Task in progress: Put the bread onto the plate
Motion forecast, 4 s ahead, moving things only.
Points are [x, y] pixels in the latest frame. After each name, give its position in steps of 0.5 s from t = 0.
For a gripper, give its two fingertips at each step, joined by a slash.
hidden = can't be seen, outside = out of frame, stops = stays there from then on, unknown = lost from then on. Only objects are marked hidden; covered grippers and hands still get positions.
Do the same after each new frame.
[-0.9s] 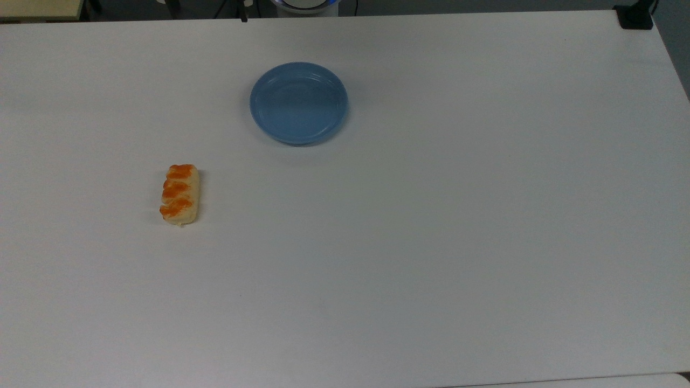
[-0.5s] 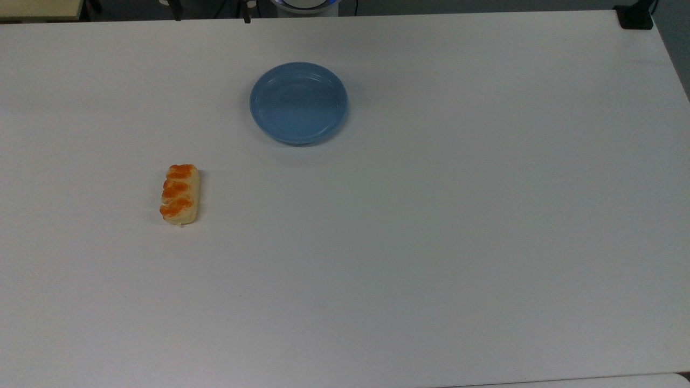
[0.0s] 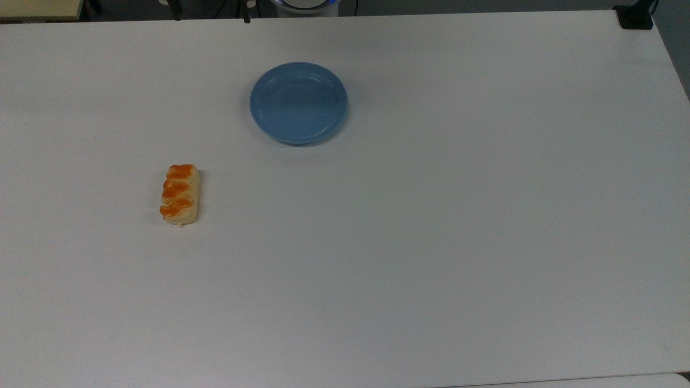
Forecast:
bread loaf: [180, 195] [180, 195] [180, 195] [180, 195] [179, 195] [183, 184] [219, 136] [299, 102] [303, 105]
black robot gripper: [178, 19]/[247, 23] [178, 19]/[247, 23] [170, 78]/[236, 83] [162, 140]/[223, 146] [156, 188]/[206, 193] [166, 177]/[200, 180] [203, 130]/[236, 131] [283, 98]/[311, 92] [288, 96]/[316, 89]

